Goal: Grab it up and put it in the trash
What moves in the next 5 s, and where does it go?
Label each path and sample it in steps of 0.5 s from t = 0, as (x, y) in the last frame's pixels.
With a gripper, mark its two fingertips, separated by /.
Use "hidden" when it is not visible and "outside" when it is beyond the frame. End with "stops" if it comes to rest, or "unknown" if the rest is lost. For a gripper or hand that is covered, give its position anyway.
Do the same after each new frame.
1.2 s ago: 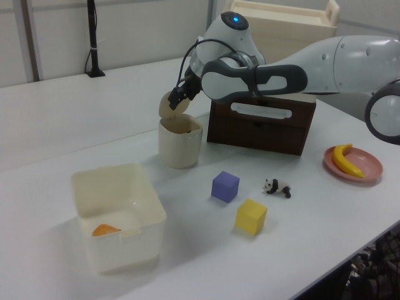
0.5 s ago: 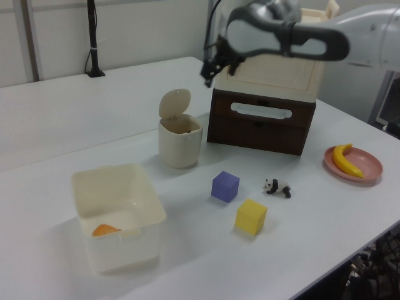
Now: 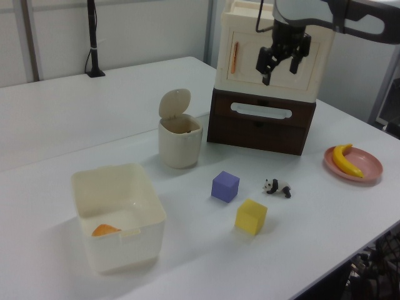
gripper: (292, 73)/(267, 83) (294, 84)/(269, 94) (281, 87)/(256, 96) (280, 87)/(256, 95) (271, 94)/(267, 95) (270, 94)/(266, 95) (279, 89)/(259, 96) (272, 94)/(265, 96) (282, 87)/(257, 95) stops

